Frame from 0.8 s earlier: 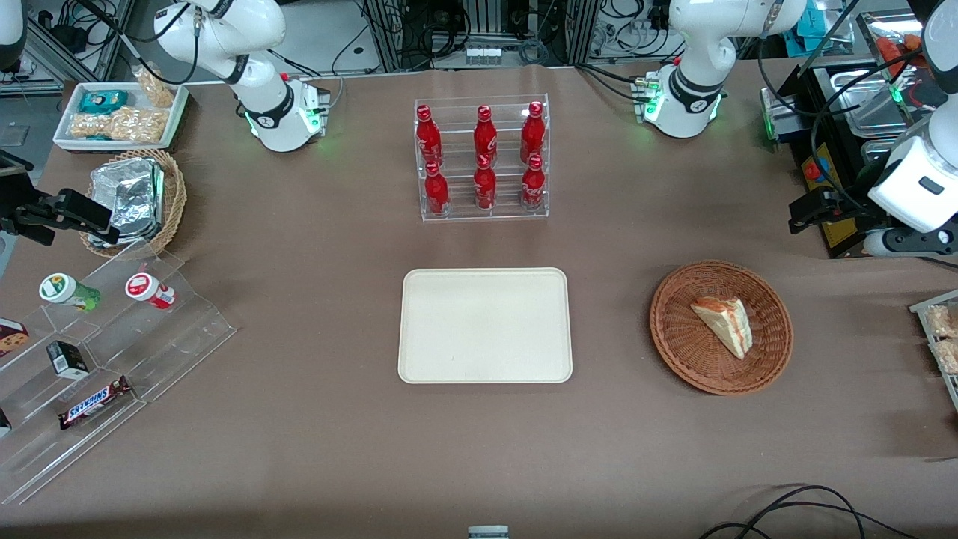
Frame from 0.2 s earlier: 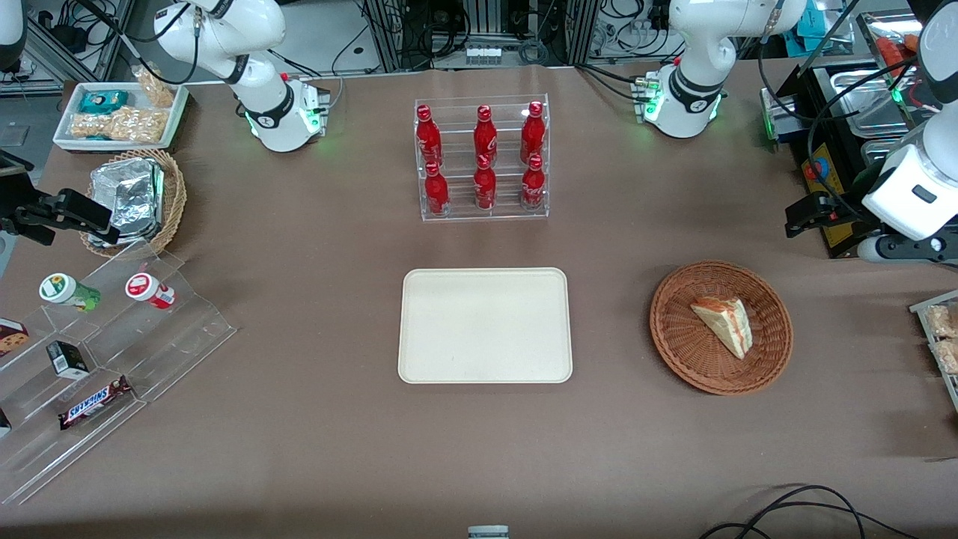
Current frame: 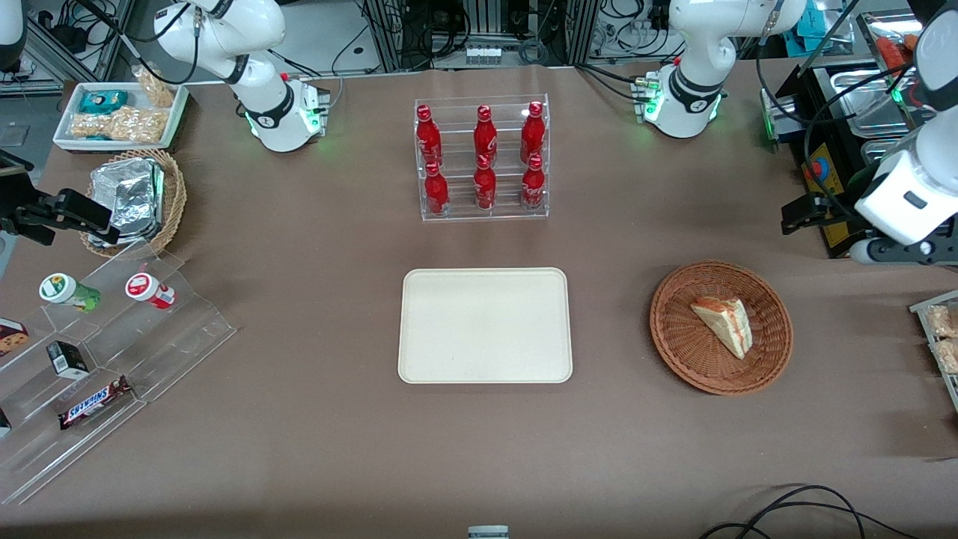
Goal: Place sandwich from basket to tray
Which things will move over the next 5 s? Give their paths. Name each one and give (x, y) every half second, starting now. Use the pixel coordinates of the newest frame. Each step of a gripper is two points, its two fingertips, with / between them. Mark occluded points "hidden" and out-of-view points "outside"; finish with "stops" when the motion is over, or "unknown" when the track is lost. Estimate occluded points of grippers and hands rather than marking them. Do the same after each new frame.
triangular sandwich: (724, 323) (724, 323) (724, 323) (725, 323) (730, 318) (699, 318) (610, 325) (521, 332) (491, 334) (486, 333) (480, 333)
gripper: (786, 229)/(846, 228) (748, 270)/(800, 269) (721, 304)/(763, 292) (717, 328)/(746, 300) (719, 323)/(731, 309) (727, 308)/(732, 304) (613, 307)/(619, 305) (517, 317)/(522, 316) (479, 313)/(484, 312) (469, 316)/(490, 314) (502, 287)/(550, 280)

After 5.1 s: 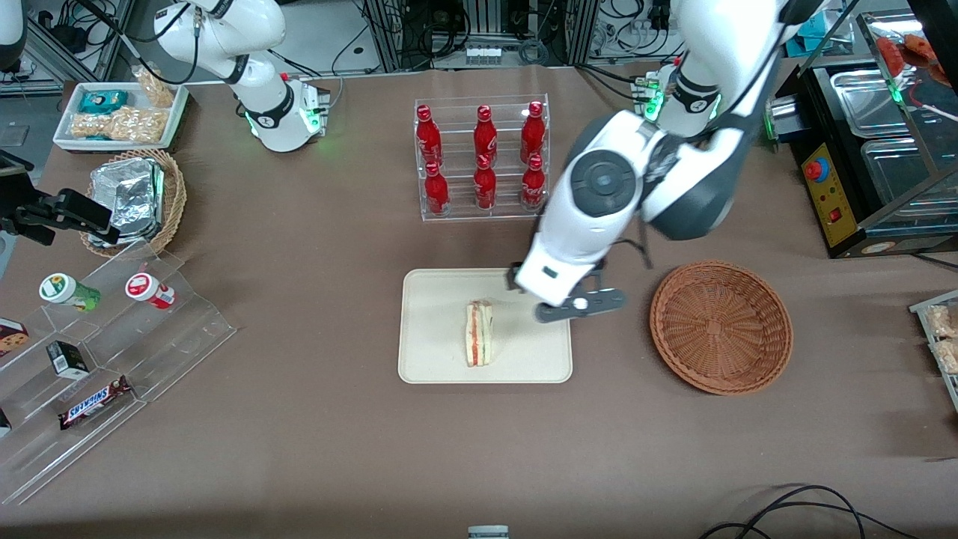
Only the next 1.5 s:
gripper: (526, 288)/(576, 278) (625, 290)/(673, 270) (712, 267)/(762, 250) (765, 226)/(824, 222)

